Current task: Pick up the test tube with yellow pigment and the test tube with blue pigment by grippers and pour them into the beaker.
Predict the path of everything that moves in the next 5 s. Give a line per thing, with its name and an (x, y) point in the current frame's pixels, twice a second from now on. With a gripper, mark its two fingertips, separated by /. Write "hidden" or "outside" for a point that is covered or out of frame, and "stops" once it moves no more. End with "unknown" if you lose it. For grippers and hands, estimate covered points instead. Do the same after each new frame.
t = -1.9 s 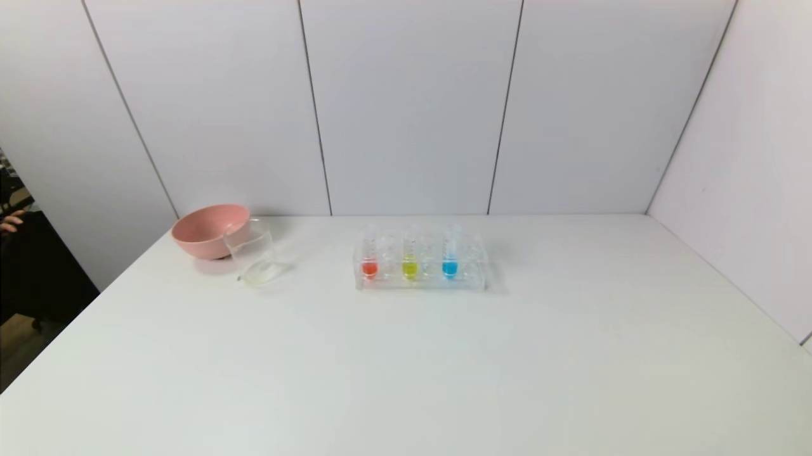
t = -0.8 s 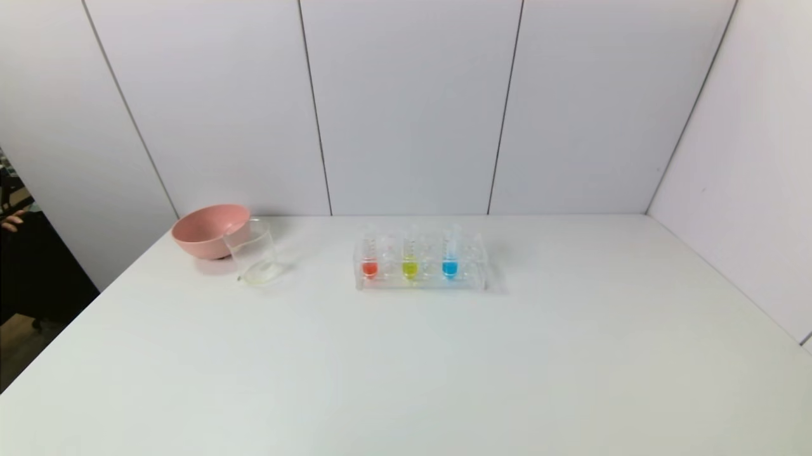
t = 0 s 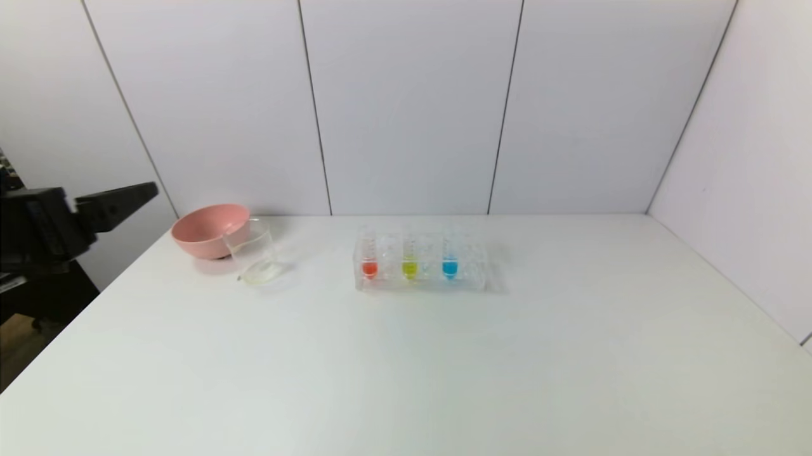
robot's left gripper: (58, 187)/(143, 178) (226, 177)/(300, 174) (318, 209)/(386, 204) (362, 234)/(426, 233) (379, 249)/(440, 251) (384, 246)/(441, 250) (385, 232)/(440, 235) (387, 238)/(439, 242) (386, 239)/(439, 242) (398, 241)/(426, 243) (406, 241)/(418, 242)

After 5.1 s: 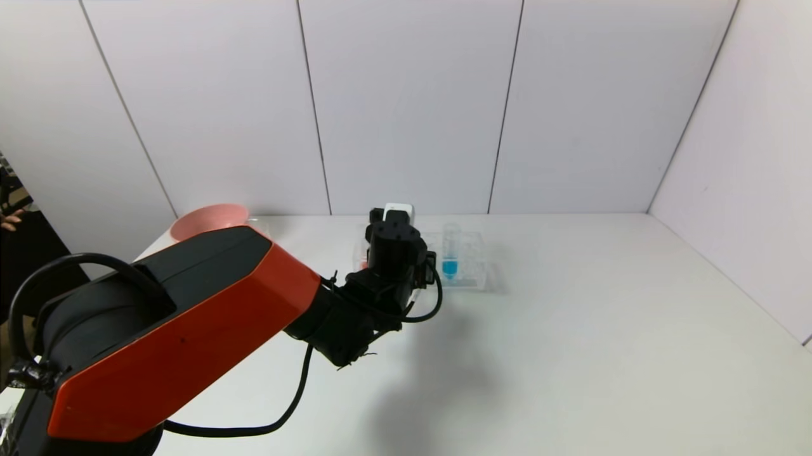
test tube with yellow pigment: hidden hidden hidden hidden (284, 152) (252, 158) (198, 167) (176, 172) (165, 176) stops
robot's left gripper: (406, 240)/(418, 241) (406, 225)/(418, 226) (407, 197)/(420, 198) (389, 170)/(404, 172) (325, 137)/(341, 138) (231, 141)/(247, 141) (182, 154)/(198, 152) (160, 158)/(175, 156) (157, 160)/(171, 159) (144, 156)/(159, 156) (154, 165)/(168, 167)

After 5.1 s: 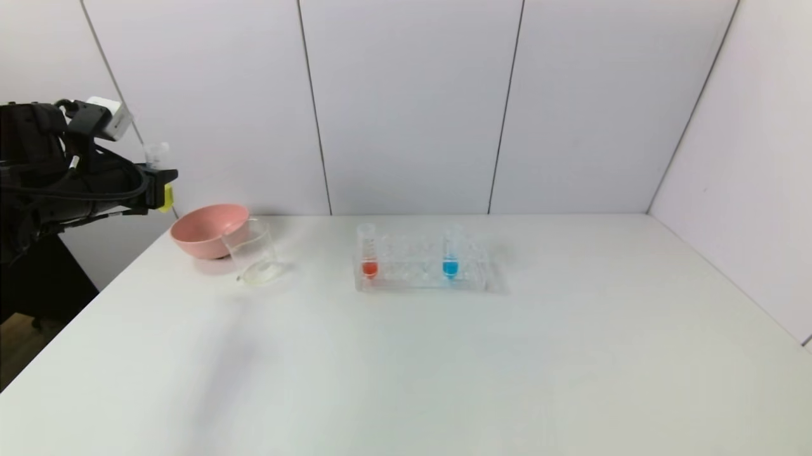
test tube with yellow pigment: (162, 179) (159, 184) (163, 187) (158, 187) (155, 192) (158, 197) (154, 203) (172, 203) (176, 203) (184, 203) (187, 201)
robot's left gripper: (154, 164)/(168, 167) (154, 168)/(166, 174) (167, 177)/(177, 184) (162, 172)/(169, 181) (160, 177)/(165, 188) (166, 185)/(170, 195) (161, 189)/(165, 200) (178, 189)/(181, 200) (181, 191)/(183, 203) (189, 193)/(191, 204) (190, 194)/(191, 205)

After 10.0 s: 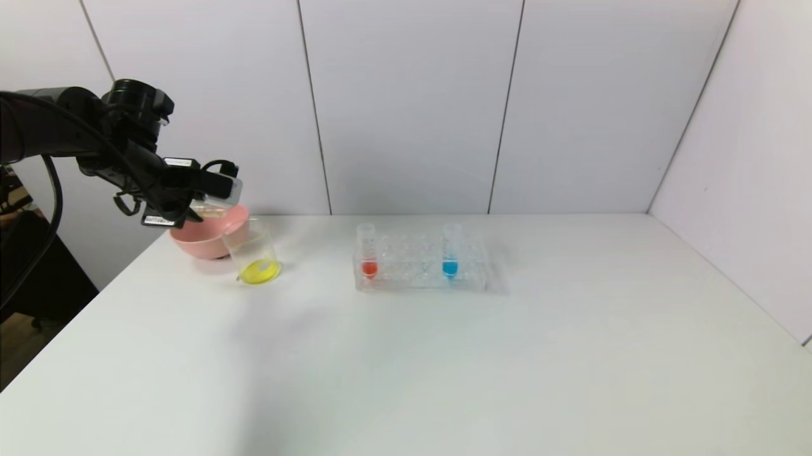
test tube with yellow pigment: (198, 208) (195, 206) (197, 206) (196, 205) (197, 202) (204, 183) (181, 135) (175, 134) (175, 150) (176, 161) (177, 173)
robot's left gripper: (202, 198)/(199, 210) (199, 195)/(195, 207) (199, 195)/(194, 207) (196, 194)/(191, 206) (197, 191)/(193, 203) (213, 169)/(219, 179) (183, 114)/(197, 114) (165, 102)/(179, 100) (168, 143)/(181, 141) (171, 161)/(184, 159) (165, 162)/(177, 160)

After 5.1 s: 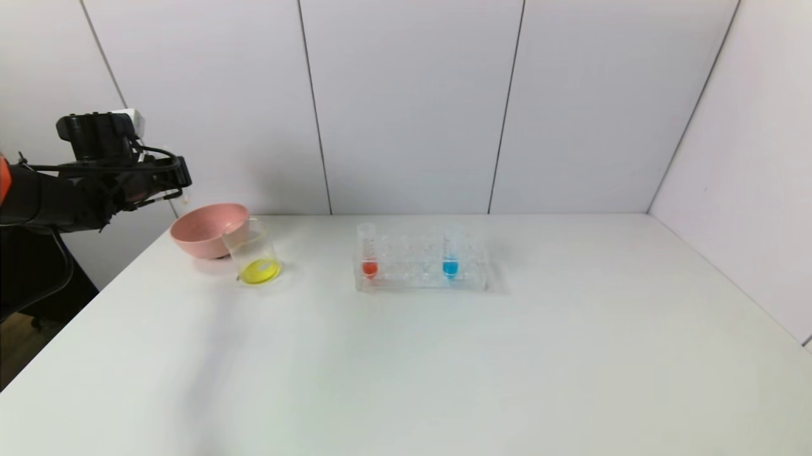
test tube with yellow pigment: (178, 176) (188, 188) (200, 207) (211, 225) (214, 231) (213, 232) hidden (218, 232) stops
robot's left gripper: (166, 164)/(178, 162) (178, 176)/(189, 174) (174, 181)/(199, 177) (163, 175)/(212, 166) (167, 152)/(219, 142) (192, 136)/(251, 127) (243, 170)/(311, 170) (328, 200)/(410, 208) (406, 217)/(481, 224) (428, 237)/(493, 243) (430, 238)/(489, 241)

